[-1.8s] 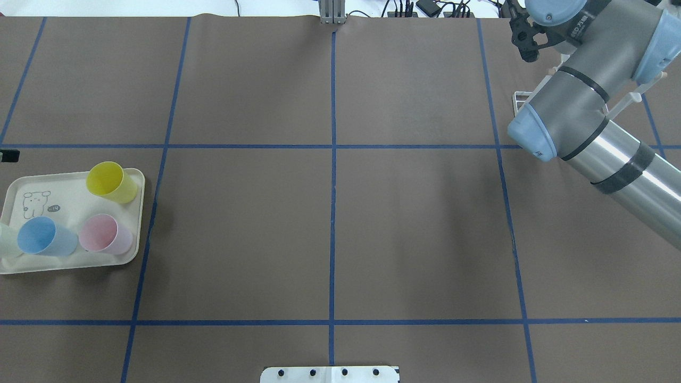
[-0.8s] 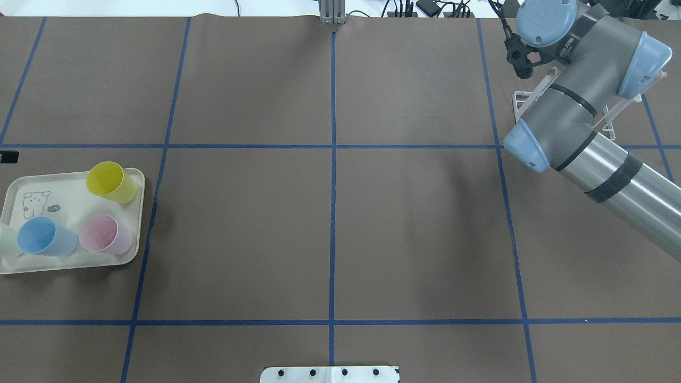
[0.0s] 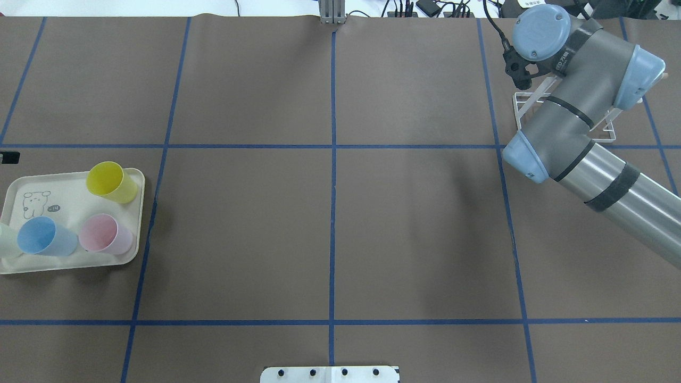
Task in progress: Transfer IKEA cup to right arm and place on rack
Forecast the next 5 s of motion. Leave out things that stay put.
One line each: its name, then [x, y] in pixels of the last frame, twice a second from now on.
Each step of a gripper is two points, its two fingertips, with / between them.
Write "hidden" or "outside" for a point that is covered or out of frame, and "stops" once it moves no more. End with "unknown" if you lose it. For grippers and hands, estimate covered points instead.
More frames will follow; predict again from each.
yellow cup: [112, 182] [112, 182] [112, 182] [112, 182] [112, 182] [112, 182] [112, 182] [113, 182] [116, 180] [118, 169] [128, 150]
robot's left gripper: outside/[19, 157] outside/[20, 157] outside/[19, 157] outside/[27, 148] [45, 144]/[74, 155] [74, 162]/[106, 171] [81, 163]/[103, 168] [96, 167]/[104, 169] [98, 168]/[102, 169] [98, 163]/[99, 163] [109, 137]/[109, 137]
robot's right gripper: [585, 68]/[573, 41] [583, 70]/[567, 33] [562, 63]/[553, 20] [520, 83]/[530, 37] [466, 96]/[492, 56] [440, 103]/[471, 68] [431, 106]/[463, 74] [431, 107]/[463, 75] [431, 107]/[463, 74] [428, 111]/[459, 78] [401, 128]/[429, 95]

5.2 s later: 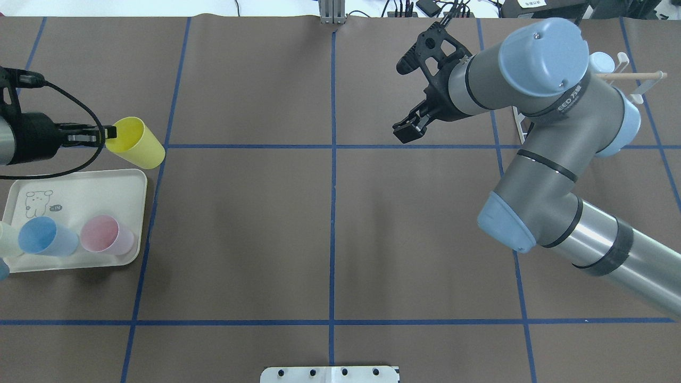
yellow cup: [136, 143] [230, 138] [291, 159] [298, 162] [304, 165] [308, 165] [306, 164] [304, 166] [302, 169] [299, 172] [300, 175]
robot's left gripper: [121, 130]/[122, 131] [196, 129]/[197, 128] [269, 156]/[270, 155] [280, 162]/[281, 162] [284, 161]/[285, 161] [286, 160]/[286, 160] [284, 159]/[285, 158] [282, 160]/[282, 160] [281, 162]/[282, 162] [276, 168]/[277, 168] [278, 169]/[279, 169]
robot's right gripper: [385, 137]/[412, 104] [341, 164]/[368, 131] [310, 187]/[336, 153] [300, 201]/[325, 165] stops

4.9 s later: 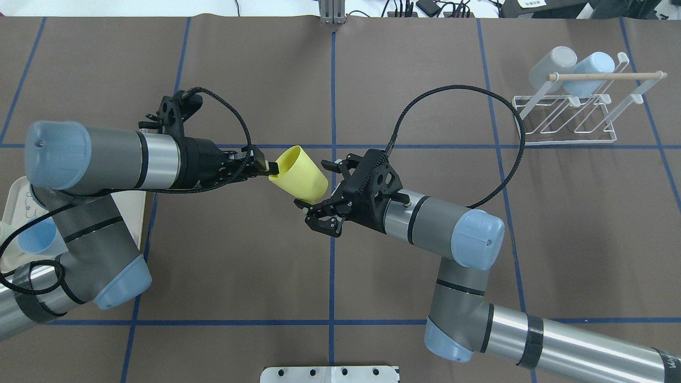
yellow cup: [299, 174] [302, 175] [304, 174] [309, 172] [333, 172] [390, 154] [470, 114] [560, 74] [657, 38] [672, 32] [665, 38]
robot's left gripper: [278, 169]/[278, 169] [279, 171]/[280, 170] [279, 172]/[280, 172] [268, 169]/[283, 162] [191, 148]/[220, 145] [95, 125]/[123, 133] [36, 111]/[66, 124] outside/[26, 119] outside/[22, 123] stops
robot's right gripper: [295, 202]/[320, 166] [295, 201]/[319, 167] [296, 196]/[314, 169] [302, 196]/[321, 170] [338, 195]/[356, 170] [387, 177]/[406, 154] [448, 147]/[468, 120] [571, 92]/[584, 55] outside outside outside/[668, 15]

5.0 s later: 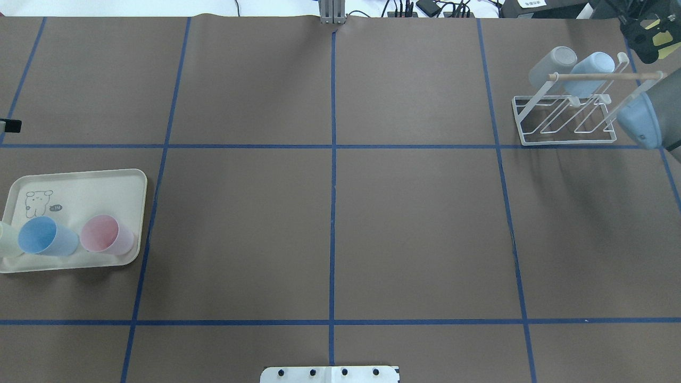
yellow cup: [664, 38] [649, 52] [637, 61] [633, 63] [628, 66] [624, 67] [622, 69] hidden hidden hidden hidden
robot's right gripper: outside/[667, 15] [675, 45]/[655, 21] [667, 52]/[648, 29] [664, 56]/[645, 33] [663, 56]/[643, 34] [659, 59]/[640, 37] stops

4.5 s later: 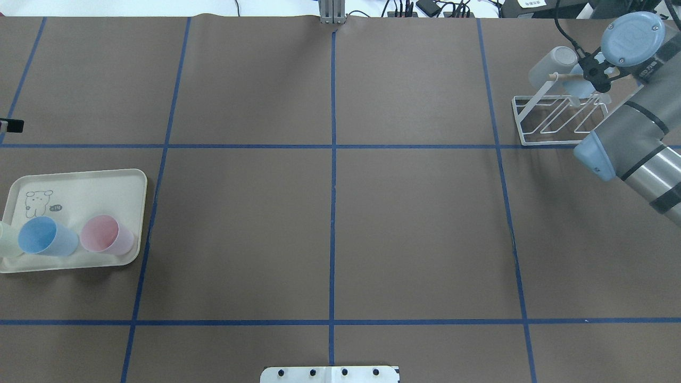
robot's left gripper: outside/[22, 126] outside/[22, 126] outside/[23, 127] outside/[21, 125] outside/[9, 119] outside/[4, 166] outside outside outside outside outside
robot's right gripper: [659, 62]/[641, 38] [658, 62]/[640, 37] [656, 59]/[637, 32] [632, 61]/[617, 22] [592, 88]/[599, 43] [538, 117]/[561, 80] [512, 139]/[536, 106] stops

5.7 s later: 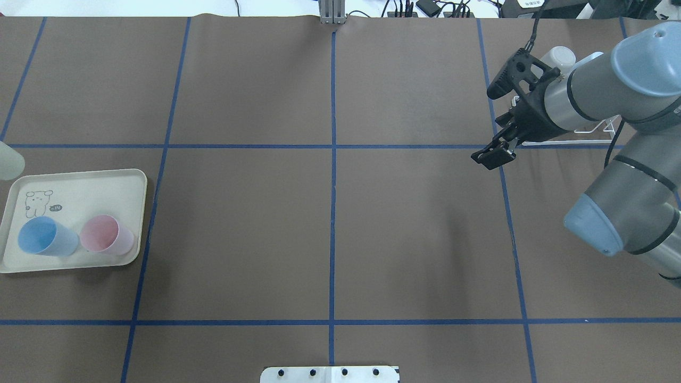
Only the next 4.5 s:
white cup: [2, 160] [83, 159] [163, 159] [242, 165] [311, 194] [323, 197] stops
robot's left gripper: outside [16, 116]/[17, 117] [108, 133]/[109, 133] [247, 175]/[248, 175] [284, 192]/[285, 192] [300, 196]/[301, 196] [301, 197]/[301, 196] [301, 195]/[302, 195] [300, 194]/[301, 194] [295, 195]/[306, 191]
robot's right gripper: [466, 163]/[487, 130] [418, 186]/[439, 152] [372, 216]/[394, 179] [334, 225]/[357, 186] [321, 227]/[344, 187] [318, 227]/[341, 187] [316, 227]/[340, 186] [316, 226]/[339, 186] [316, 221]/[335, 188] [320, 219]/[337, 190]

